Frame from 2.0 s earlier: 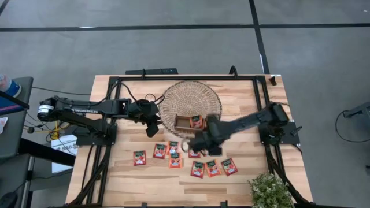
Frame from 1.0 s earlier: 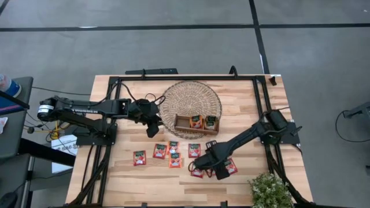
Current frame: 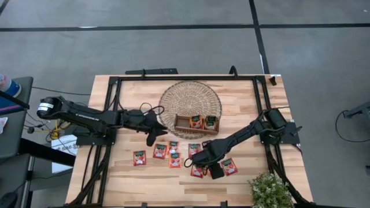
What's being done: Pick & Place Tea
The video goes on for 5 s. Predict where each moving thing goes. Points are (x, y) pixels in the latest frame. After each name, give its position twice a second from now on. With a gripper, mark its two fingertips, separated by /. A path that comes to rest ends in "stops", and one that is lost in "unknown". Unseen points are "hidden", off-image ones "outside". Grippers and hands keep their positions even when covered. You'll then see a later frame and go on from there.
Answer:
robot's right gripper: (212, 167)/(210, 160) (212, 165)/(211, 160) (216, 160)/(216, 160) (208, 131)/(208, 131) (199, 114)/(199, 114) (194, 117)/(194, 117) (195, 118)/(195, 118) (196, 118)/(196, 118) stops

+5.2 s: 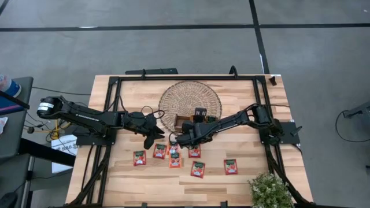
robot's left gripper: (165, 134)/(165, 137) (165, 134)/(165, 137) (163, 139)/(163, 142) (169, 137)/(169, 140) (173, 145)/(174, 148) (176, 153)/(176, 157) (176, 151)/(177, 155) (176, 153)/(176, 157) (175, 154)/(176, 156) (181, 154)/(181, 154) (184, 149)/(184, 149)
robot's right gripper: (197, 119)/(197, 115) (200, 119)/(200, 112) (215, 143)/(216, 137) (218, 122)/(220, 117) (219, 127)/(219, 123) (220, 129)/(220, 125) (222, 136)/(221, 131) stops

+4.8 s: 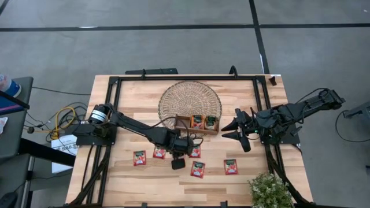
robot's left gripper: (182, 152)/(182, 152) (185, 144)/(185, 144) (189, 140)/(189, 140) (187, 139)/(187, 139) (187, 137)/(187, 137) (187, 136)/(187, 136) (189, 136)/(189, 136) (190, 135)/(190, 135) (190, 133)/(190, 133) (190, 131)/(191, 131) (190, 127)/(191, 133)
robot's right gripper: (222, 136)/(221, 131) (222, 136)/(221, 132) (208, 142)/(208, 135) (200, 138)/(200, 130) (193, 140)/(192, 132) (192, 139)/(191, 131) (191, 136)/(191, 130) (192, 134)/(192, 130) (192, 133)/(192, 133) (192, 133)/(192, 133) (192, 130)/(192, 130)

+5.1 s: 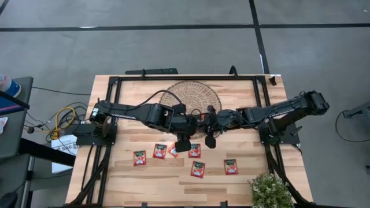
robot's left gripper: (190, 126)/(191, 134) (174, 122)/(175, 130) (171, 128)/(172, 135) (161, 127)/(163, 133) (159, 127)/(160, 133) (159, 128)/(160, 133) (159, 128)/(160, 134) (159, 128)/(160, 134) (159, 128)/(160, 134) (160, 129)/(161, 135) (166, 134)/(167, 140)
robot's right gripper: (193, 128)/(193, 128) (199, 116)/(199, 116) (200, 117)/(200, 117) (199, 116)/(199, 116) (200, 117)/(200, 117) (200, 117)/(200, 117) (200, 119)/(200, 119) (201, 120)/(201, 120) (201, 121)/(201, 119) (201, 123)/(203, 118) (224, 119)/(226, 116)

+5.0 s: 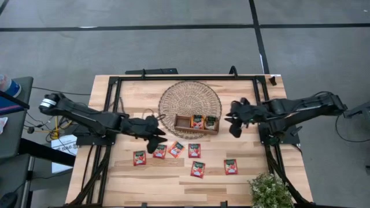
orange tea bag: (176, 150) (176, 150) (176, 150) (176, 150) (176, 149) (183, 143) (191, 136) (199, 132) (202, 130) stops
robot's left gripper: (166, 134)/(167, 140) (179, 138)/(179, 144) (181, 142)/(179, 149) (183, 143)/(180, 149) (181, 146)/(179, 152) (183, 150)/(183, 150) (191, 138)/(191, 138) (205, 126)/(205, 126) stops
robot's right gripper: (224, 119)/(226, 116) (226, 127)/(226, 124) (225, 127)/(226, 124) (225, 127)/(226, 124) (224, 127)/(225, 124) (224, 127)/(225, 124) (225, 130)/(225, 127) (214, 132)/(215, 128) (204, 130)/(205, 124) (202, 128)/(202, 127) (202, 128)/(202, 128)

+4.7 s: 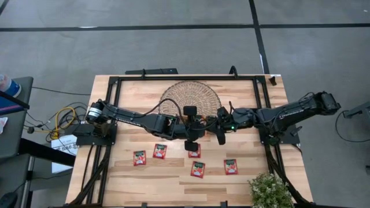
orange tea bag: (201, 129) (201, 128) (202, 127) (200, 124) (196, 123) stops
robot's left gripper: (203, 126)/(203, 126) (203, 127)/(203, 127) (204, 124)/(204, 130) (193, 118)/(194, 125) (179, 122)/(180, 129) (174, 123)/(175, 130) (164, 119)/(164, 126) (161, 119)/(161, 125) stops
robot's right gripper: (202, 128)/(202, 127) (202, 127)/(202, 127) (202, 125)/(202, 125) (203, 122)/(203, 122) (198, 122)/(198, 122) (200, 120)/(200, 120) (198, 120)/(198, 120) (196, 120)/(196, 120) (197, 122)/(197, 122) (197, 124)/(197, 124) (200, 126)/(202, 124)

